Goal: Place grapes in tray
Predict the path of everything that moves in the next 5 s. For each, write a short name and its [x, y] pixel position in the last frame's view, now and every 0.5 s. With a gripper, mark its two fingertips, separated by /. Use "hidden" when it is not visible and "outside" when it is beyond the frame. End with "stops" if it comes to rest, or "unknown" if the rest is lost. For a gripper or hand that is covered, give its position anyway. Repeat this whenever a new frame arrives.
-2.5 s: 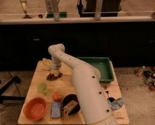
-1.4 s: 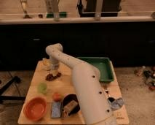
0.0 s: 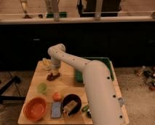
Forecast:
bunch of dark red grapes: [53, 76] [54, 76] [55, 75] [55, 73] [56, 69] [57, 65] [59, 63] [60, 60] [62, 58] [64, 55] [66, 55]
robot's right gripper: [53, 75]/[53, 74] [53, 74]/[53, 73] [54, 73]/[54, 72] [55, 70]/[55, 69] [56, 67]/[55, 66] [58, 62]/[57, 62] [60, 60]/[59, 59] [61, 58]/[60, 57] [63, 55]/[62, 54] [65, 53]/[64, 52] [66, 52]/[66, 51]

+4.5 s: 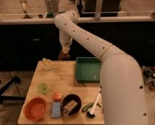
bunch of dark red grapes: [64, 55] [66, 55] [70, 55] [75, 57] [79, 58] [82, 60] [85, 61] [87, 62] [88, 62] [89, 63] [90, 63]
robot's right gripper: [65, 53]/[64, 52] [66, 52]/[66, 51] [73, 53]/[72, 52] [76, 54]/[76, 53] [81, 56]/[81, 55] [85, 58]/[85, 57] [86, 59]/[86, 58] [88, 60]/[88, 59] [89, 60]/[89, 59] [90, 60]/[90, 60] [91, 61]/[91, 60]

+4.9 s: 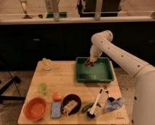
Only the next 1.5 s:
robot's right gripper: [91, 61]/[91, 59] [92, 62]/[91, 59] [92, 65]/[92, 57] [93, 66]/[93, 57]

